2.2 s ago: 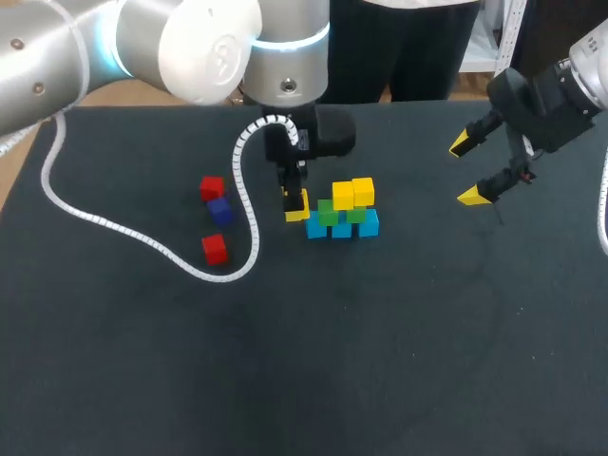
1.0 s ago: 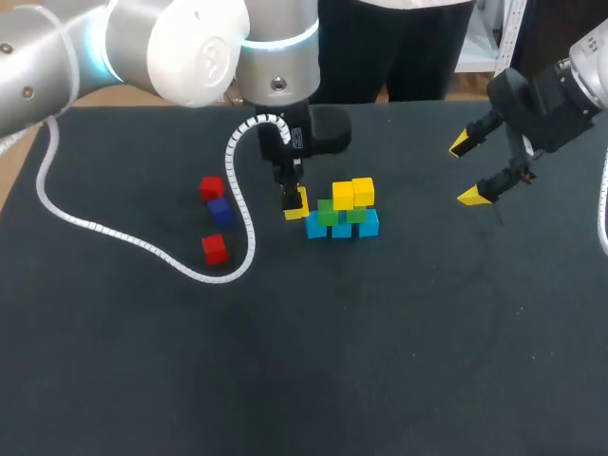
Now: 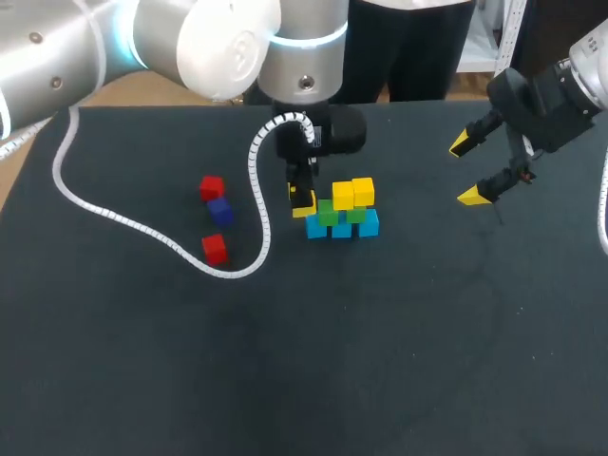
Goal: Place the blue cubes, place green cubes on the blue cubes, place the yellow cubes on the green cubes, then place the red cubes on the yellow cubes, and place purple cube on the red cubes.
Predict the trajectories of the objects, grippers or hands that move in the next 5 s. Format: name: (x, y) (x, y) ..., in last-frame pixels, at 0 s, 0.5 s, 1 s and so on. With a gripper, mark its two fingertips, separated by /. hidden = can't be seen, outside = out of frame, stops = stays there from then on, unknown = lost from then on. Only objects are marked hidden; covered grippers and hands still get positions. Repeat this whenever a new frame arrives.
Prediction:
yellow cube: (303, 199) (310, 201) (315, 201) (316, 201) (317, 200) stops
robot's left gripper: (297, 198)/(300, 212) (305, 201)/(308, 215) (310, 200)/(313, 213) (311, 200)/(314, 213) (311, 200)/(314, 214) (315, 199)/(317, 213) stops

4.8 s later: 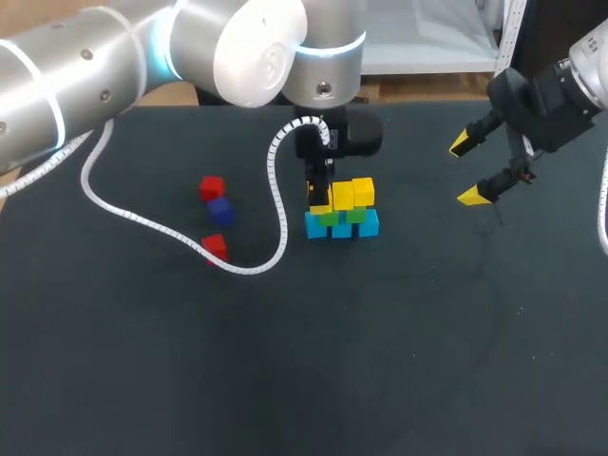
robot's left gripper: (316, 197)/(317, 210) (317, 198)/(319, 211) (317, 199)/(318, 212) (316, 197)/(318, 210) (315, 197)/(318, 216) (316, 181)/(320, 219) (313, 166)/(316, 206) (293, 163)/(295, 206) (278, 158)/(283, 204) (270, 152)/(276, 198) (245, 160)/(253, 208)

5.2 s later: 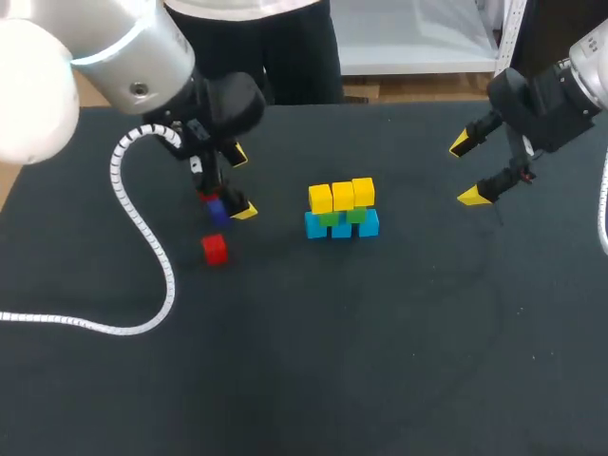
robot's left gripper: (240, 163)/(249, 212) (238, 164)/(247, 212) (238, 164)/(247, 212) (238, 164)/(247, 212) (235, 167)/(244, 215) (208, 195)/(224, 244) (198, 232)/(214, 276) (209, 251)/(227, 295) (209, 246)/(223, 289) (197, 245)/(211, 288) (205, 233)/(217, 274)
robot's right gripper: (463, 199)/(455, 154) (462, 199)/(454, 154) (445, 191)/(434, 143) stops

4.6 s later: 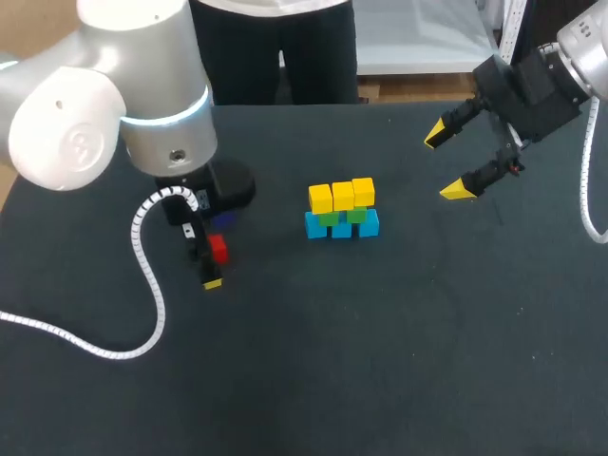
robot's left gripper: (198, 241)/(211, 284) (207, 233)/(219, 273) (206, 238)/(221, 277) (210, 237)/(224, 276) (215, 246)/(221, 264) (211, 245)/(219, 265) (207, 234)/(221, 273) (199, 220)/(214, 261) (199, 222)/(212, 262) (197, 219)/(210, 256) (188, 219)/(199, 260)

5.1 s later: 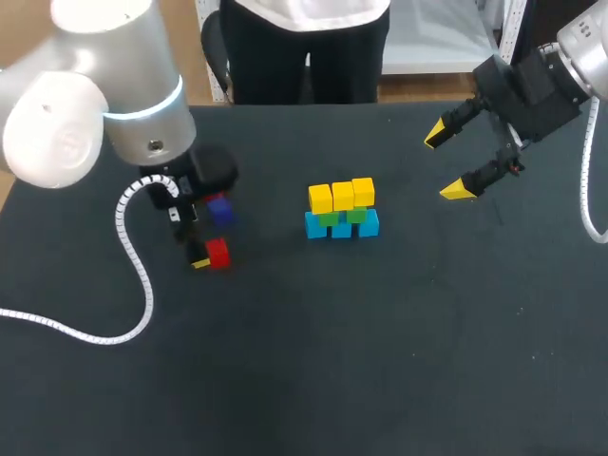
red cube: (219, 254) (219, 254) (219, 254) (219, 254) (219, 254) (220, 242) (224, 229) (232, 212) (254, 194) (274, 180) (290, 173)
robot's left gripper: (190, 221)/(201, 262) (204, 221)/(214, 260) (206, 229)/(217, 267) (204, 230)/(217, 267) (206, 231)/(217, 266) (208, 246)/(213, 258) (209, 232)/(214, 245) (226, 211)/(230, 225) (249, 191)/(252, 206) (271, 180)/(274, 195) (285, 172)/(289, 187)

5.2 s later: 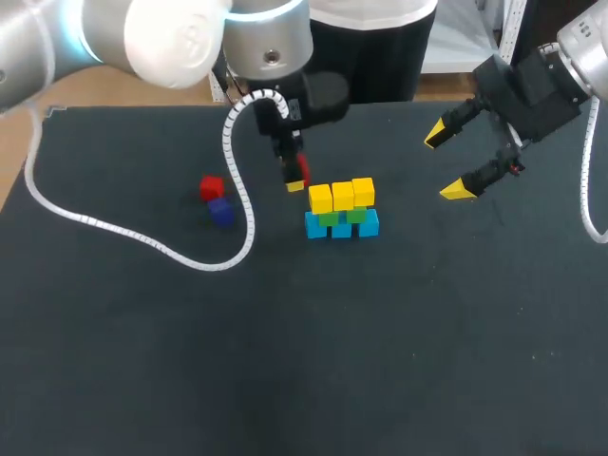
red cube: (296, 171) (310, 176) (320, 177) (328, 181) (336, 183) (346, 179) (352, 177) (344, 177) (335, 174) (327, 176) (321, 179)
robot's left gripper: (292, 171)/(295, 186) (308, 175)/(311, 190) (316, 176)/(319, 190) (324, 183)/(327, 197) (331, 183)/(335, 197) (343, 180)/(346, 194) (348, 179)/(351, 192) (340, 178)/(344, 192) (331, 177)/(335, 191) (323, 176)/(327, 190) (321, 189)/(324, 204)

